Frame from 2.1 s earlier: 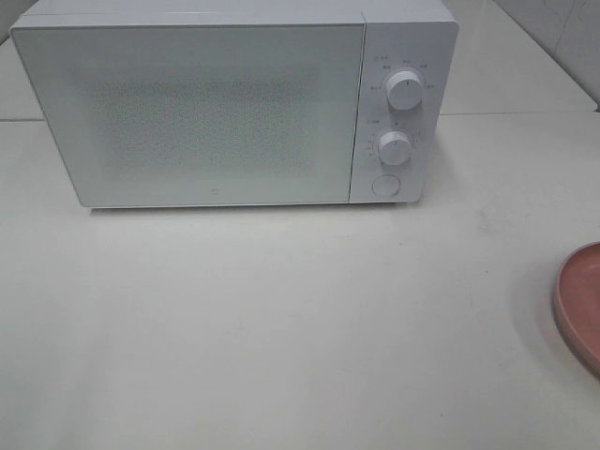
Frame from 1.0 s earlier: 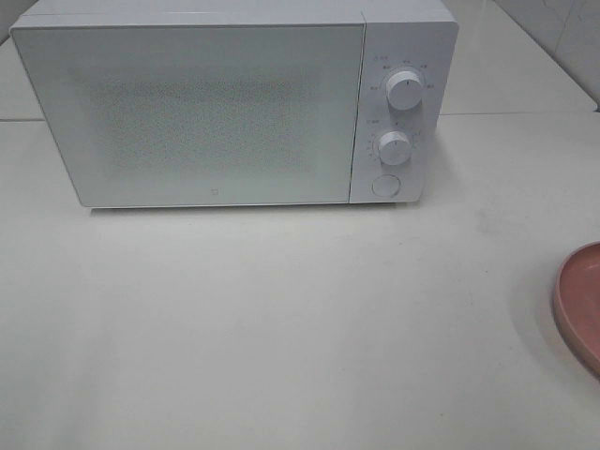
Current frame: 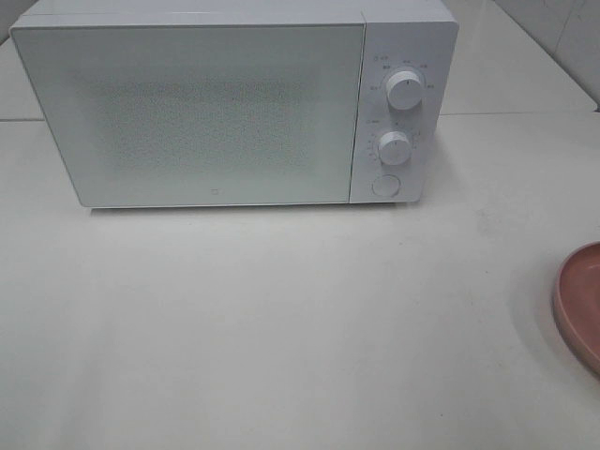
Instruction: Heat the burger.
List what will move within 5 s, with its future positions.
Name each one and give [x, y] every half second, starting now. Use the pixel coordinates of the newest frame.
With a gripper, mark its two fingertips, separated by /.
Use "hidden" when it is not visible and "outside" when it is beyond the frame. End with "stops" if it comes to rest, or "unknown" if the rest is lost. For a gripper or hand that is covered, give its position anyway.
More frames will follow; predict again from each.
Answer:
black robot gripper: outside outside outside [525, 124]/[595, 119] [484, 164]/[574, 157] [427, 193]/[538, 188] [382, 202]/[503, 194] [373, 208]/[495, 202] [369, 201]/[490, 199] [392, 184]/[471, 242] [427, 173]/[431, 272]

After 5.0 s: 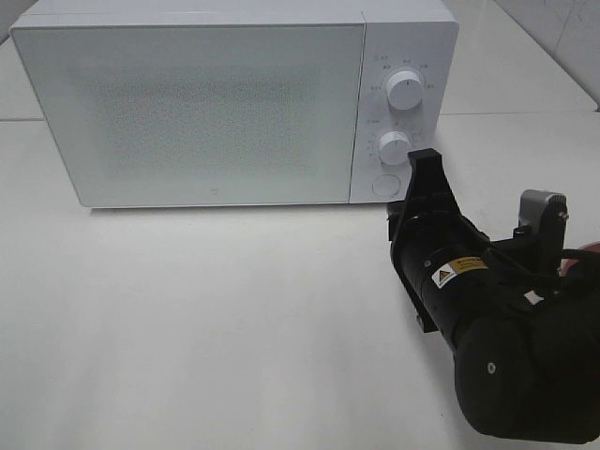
white microwave door: [195, 115] [195, 115] [195, 115] [195, 115] [195, 115] [195, 115] [195, 115] [194, 128] [167, 168] [105, 211] [52, 239]
black robot gripper: [427, 173]/[431, 272] [416, 168]/[419, 264] [406, 161]/[406, 247] [402, 152]/[401, 231] [397, 165]/[397, 209] [392, 179]/[392, 196] [388, 183]/[388, 191] [386, 181]/[386, 188] [385, 180]/[385, 187] [390, 180]/[390, 187] [396, 182]/[397, 189]

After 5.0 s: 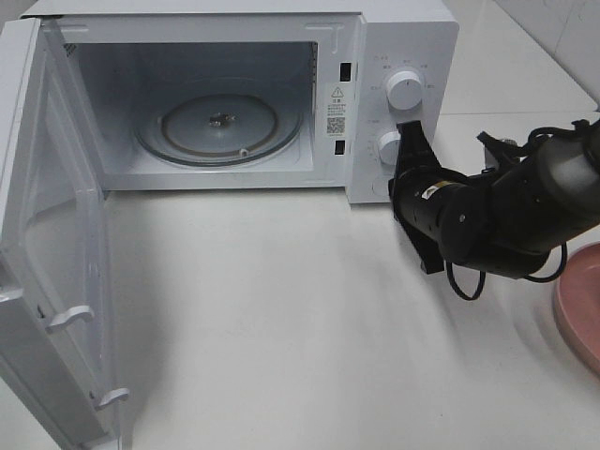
black robot gripper: [396, 182]/[397, 189] [388, 205]/[390, 211] [418, 243]/[431, 247] [458, 284]/[484, 287] [494, 308]/[532, 308] [511, 307]/[562, 302] [521, 314]/[588, 306] [518, 322]/[596, 313] [527, 323]/[591, 316] [553, 323]/[575, 317] [559, 332]/[575, 324]

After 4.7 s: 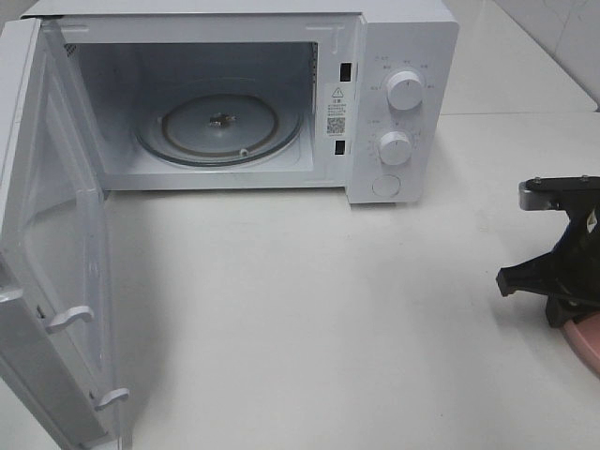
pink plate: [593, 307] [594, 311] hidden hidden hidden [584, 282] [558, 278] [520, 271] [478, 262] [437, 253] [354, 255]
burger: hidden hidden hidden hidden hidden hidden [549, 231] [506, 226] [451, 221] [397, 216] [316, 220]
black robot gripper: [554, 323]/[573, 317] [562, 337]/[577, 328] [566, 330]/[580, 320] [570, 323]/[584, 313] [566, 320]/[577, 306] [557, 318]/[565, 301] [546, 312]/[553, 294] [523, 309]/[528, 289] [497, 307]/[500, 284] [472, 305]/[472, 279] [418, 307]/[414, 283]

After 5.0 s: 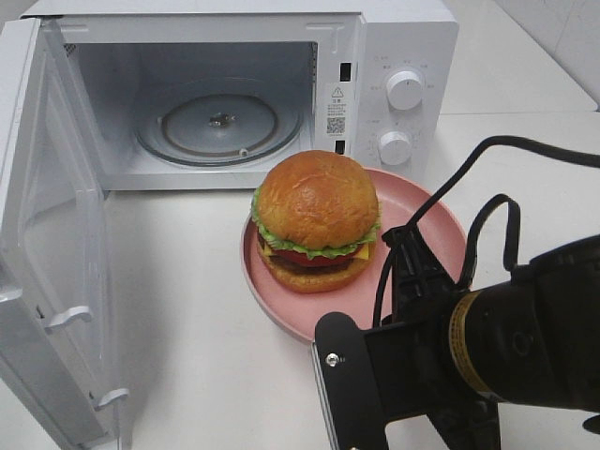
pink plate: [354, 255] [333, 246] [330, 261] [321, 259] [292, 238] [265, 218] [244, 191] [227, 166] [230, 150] [234, 134] [234, 120]
burger: [316, 220] [293, 209] [291, 230] [282, 228] [254, 209] [227, 192] [210, 164] [197, 137] [201, 125] [206, 106] [208, 89]
black robot gripper: [418, 307]/[414, 283] [401, 292]/[397, 268] [401, 298]/[394, 276] [398, 296]/[390, 272] [358, 270]/[351, 247] [322, 247]/[315, 224] [292, 217]/[286, 195] [266, 189]/[261, 169] [257, 174]/[253, 156] [254, 158]/[251, 142] [249, 145]/[246, 129]

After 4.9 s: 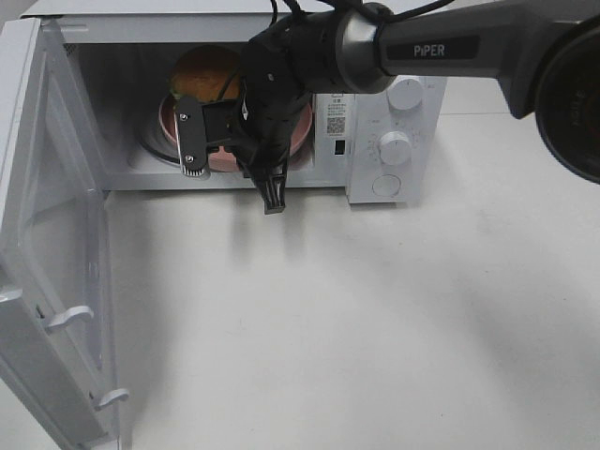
pink plate: [235, 122] [230, 116] [226, 110] stops
black robot gripper: [251, 146]/[248, 130] [243, 142]/[241, 126] [238, 138]/[236, 122] [236, 135]/[234, 119] [233, 138]/[232, 108] [236, 144]/[234, 94] [243, 152]/[245, 90] [253, 167]/[261, 93] [276, 192]/[289, 120] [328, 235]/[340, 193] [412, 269]/[427, 231]

